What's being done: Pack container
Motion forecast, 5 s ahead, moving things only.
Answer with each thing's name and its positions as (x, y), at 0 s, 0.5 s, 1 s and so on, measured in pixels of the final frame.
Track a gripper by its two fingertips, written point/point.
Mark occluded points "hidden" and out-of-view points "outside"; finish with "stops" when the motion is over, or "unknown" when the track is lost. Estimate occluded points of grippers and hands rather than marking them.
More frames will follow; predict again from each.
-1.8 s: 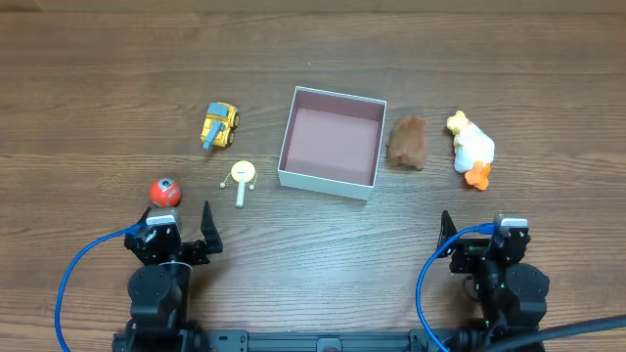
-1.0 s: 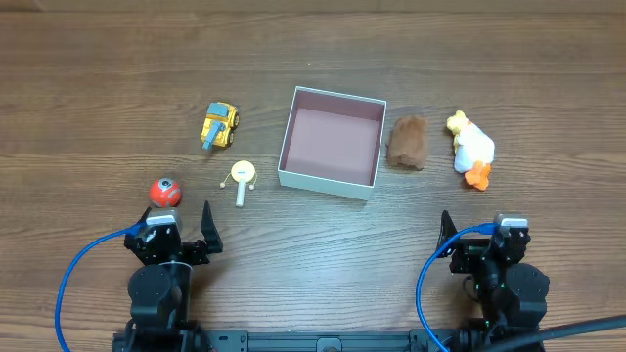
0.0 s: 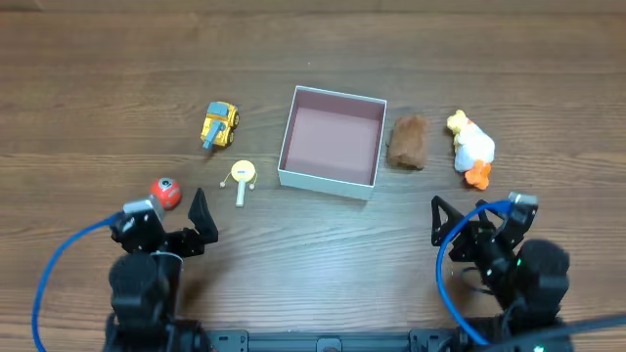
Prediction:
brown plush toy: (408, 143) (408, 143) (410, 143) (411, 143) (410, 144) (405, 133) (380, 115) (315, 136) stops
white and yellow plush duck: (472, 150) (472, 150) (472, 150) (472, 150) (472, 150) (472, 150) (472, 150) (472, 150) hidden (465, 147) (419, 129)
robot's left gripper: (148, 201)/(200, 191) (153, 126)/(207, 117) (163, 144)/(214, 137) (170, 145)/(219, 138) stops
robot's right gripper: (436, 200)/(478, 203) (423, 115)/(465, 128) (385, 130)/(428, 141) (388, 130)/(431, 141) (400, 121)/(444, 133) (403, 143)/(416, 146) (355, 105)/(368, 106) (297, 129)/(329, 137) (419, 78)/(468, 100) (448, 144)/(487, 162) (456, 144)/(461, 146)

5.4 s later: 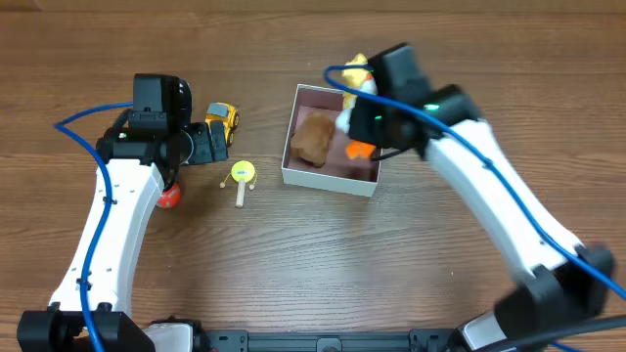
white and yellow plush duck: (359, 107) (361, 119) (363, 132) stops
yellow toy truck: (220, 125) (220, 125) (220, 125) (220, 125) (222, 120) (265, 132) (318, 150) (350, 163) stops
red toy ball: (165, 193) (165, 193) (165, 193) (165, 193) (165, 193) (165, 193) (165, 193) (165, 193) (165, 193) (165, 193) (228, 151)
robot's left gripper: (170, 149)/(220, 141) (170, 149)/(220, 141) (181, 130)/(230, 131) (194, 117)/(231, 125) (210, 122)/(228, 127) (238, 94)/(256, 105) (332, 135)/(336, 155) (330, 124)/(346, 168) (112, 97)/(185, 110) (147, 204)/(191, 191) (171, 197)/(182, 193)
robot's right gripper: (357, 128)/(362, 129) (342, 139)/(385, 152) (397, 99)/(451, 115) (409, 111)/(461, 129) (409, 117)/(462, 135) (410, 106)/(461, 125) (519, 98)/(557, 140) (516, 101)/(553, 144) (513, 109)/(551, 151) stops

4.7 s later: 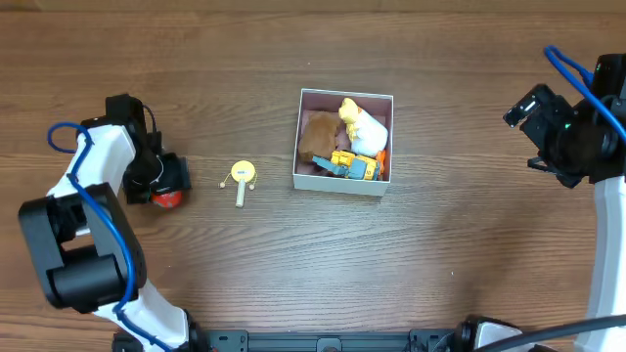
brown plush toy: (319, 138) (319, 138) (319, 138) (317, 138) (309, 137) (304, 137) (304, 137) (304, 137) (304, 137) hidden (304, 139)
red toy ball: (165, 193) (269, 123) (328, 113) (343, 133) (336, 136) (332, 138) (332, 138) (332, 138) (332, 138) hidden (331, 141)
small yellow rattle drum: (242, 180) (242, 180) hidden hidden hidden (242, 180) (242, 180) (242, 179) (299, 107) hidden (343, 151)
robot's left gripper: (154, 199)/(188, 188) (182, 117)/(193, 114) (348, 120)/(359, 133) (357, 109)/(357, 109) (344, 133)/(349, 139) (223, 103)/(262, 118) (229, 191)/(248, 191) (232, 191)/(248, 191) (254, 128)/(257, 129) (340, 143)/(343, 146) (299, 93)/(344, 121)
robot's right gripper: (512, 112)/(550, 154) (513, 112)/(552, 153) (511, 119)/(551, 161) (511, 120)/(550, 162) (511, 120)/(550, 162) (511, 120)/(551, 160) (511, 120)/(551, 160) (510, 121)/(551, 162) (509, 123)/(550, 164) (509, 124)/(550, 165) (502, 98)/(548, 129)

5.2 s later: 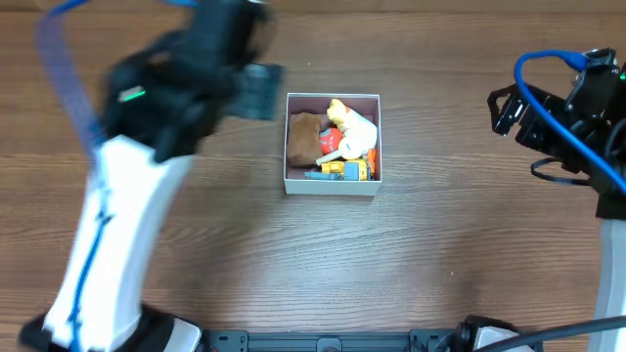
robot's left gripper: (207, 72)/(273, 86) (103, 120)/(180, 112) (103, 120)/(180, 111) (104, 120)/(180, 111) (103, 120)/(180, 112) (103, 120)/(180, 112) (103, 120)/(180, 112) (86, 171)/(145, 146) (120, 218)/(168, 197) (119, 210)/(167, 190) (119, 210)/(167, 190)
robot's right gripper: (491, 98)/(540, 117) (476, 122)/(532, 125) (471, 118)/(524, 126) (454, 195)/(506, 193) (440, 214)/(490, 212) stops

